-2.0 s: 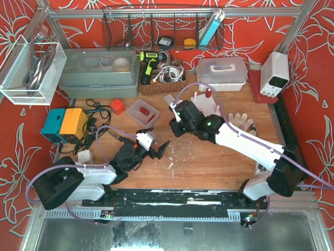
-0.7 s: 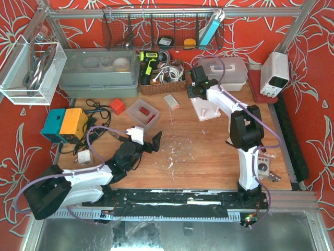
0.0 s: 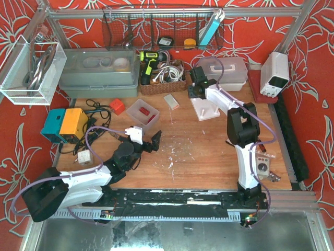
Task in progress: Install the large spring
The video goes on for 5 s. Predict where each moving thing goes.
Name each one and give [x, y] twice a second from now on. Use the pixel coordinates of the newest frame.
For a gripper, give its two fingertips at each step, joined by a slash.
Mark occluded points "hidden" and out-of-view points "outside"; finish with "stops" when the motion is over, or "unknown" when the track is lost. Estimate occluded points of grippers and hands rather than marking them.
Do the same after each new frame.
robot's left gripper: [143, 125]/[161, 131] [143, 125]/[161, 131] [142, 124]/[159, 129] [146, 124]/[160, 127] [138, 104]/[145, 101] [145, 108]/[149, 105] [141, 114]/[145, 110] stops
robot's right gripper: [193, 92]/[199, 92] [192, 91]/[200, 91] [193, 86]/[207, 85] [197, 114]/[216, 112] [202, 123]/[221, 123] stops

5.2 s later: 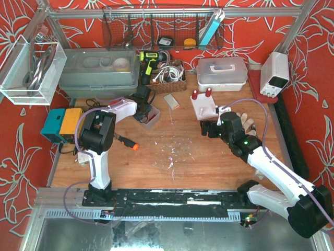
large red spring: hidden hidden hidden [158, 114] [166, 134] [168, 138] [169, 137] [174, 132] hidden hidden hidden
robot's left gripper: [141, 114]/[145, 110] [139, 113]/[143, 110] [136, 104]/[141, 101] [158, 117]/[163, 118] [164, 134]/[168, 138] [167, 135]/[171, 140] [168, 136]/[172, 141] [161, 129]/[174, 142] [155, 126]/[171, 140] stops
robot's right gripper: [201, 122]/[220, 121] [201, 122]/[220, 121] [202, 122]/[221, 121] [200, 122]/[219, 121] [175, 126]/[185, 122] [165, 136]/[175, 132] [166, 139]/[171, 137] [169, 134]/[174, 132] [199, 113]/[205, 112] [218, 106]/[224, 106] [216, 102]/[221, 102]

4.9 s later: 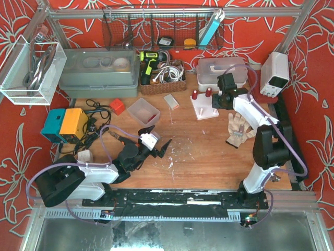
robot's left gripper: [155, 126]/[171, 140] [155, 126]/[171, 140] [155, 126]/[171, 140] [155, 126]/[171, 140] [151, 119]/[169, 128] [142, 104]/[153, 105] [146, 110]/[151, 112] [148, 115]/[153, 117] [149, 117]/[154, 120] [147, 117]/[152, 119] [146, 116]/[150, 118]
robot's right gripper: [217, 103]/[222, 103] [215, 102]/[220, 102] [214, 106]/[219, 106] [212, 100]/[224, 101] [196, 116]/[215, 115] [197, 122]/[216, 120] [199, 120]/[218, 118] stops

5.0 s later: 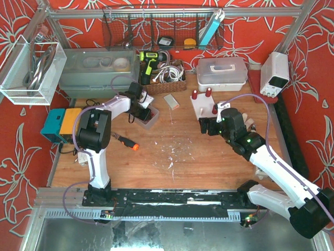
large red spring: [150, 116] [147, 110] [159, 111] [172, 127] [179, 137] [181, 136] [181, 135] hidden hidden hidden hidden
robot's left gripper: [146, 116]/[150, 118] [143, 109]/[148, 111] [153, 107]/[158, 110] [173, 134]/[177, 140] [176, 135]/[180, 141] [176, 134]/[180, 140] [168, 127]/[180, 141] [163, 134]/[176, 149] [166, 135]/[178, 151] stops
robot's right gripper: [200, 119]/[219, 117] [200, 119]/[220, 117] [201, 119]/[221, 117] [192, 121]/[204, 117] [178, 134]/[186, 130] [177, 136]/[180, 135] [181, 132]/[186, 130] [195, 111]/[201, 110] [201, 109]/[207, 108] [199, 107]/[205, 106] [199, 108]/[204, 107]

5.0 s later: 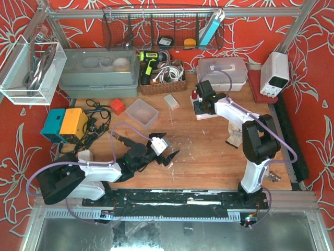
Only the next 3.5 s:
robot's left gripper: [166, 134]/[179, 151] [167, 133]/[179, 150] [153, 127]/[170, 140] [113, 115]/[134, 117] [114, 123]/[133, 126] [112, 121]/[131, 123] stops
robot's right gripper: [199, 108]/[204, 107] [198, 107]/[207, 105] [211, 98]/[233, 97] [226, 116]/[247, 115] [229, 119]/[249, 118] [232, 120]/[252, 121] stops

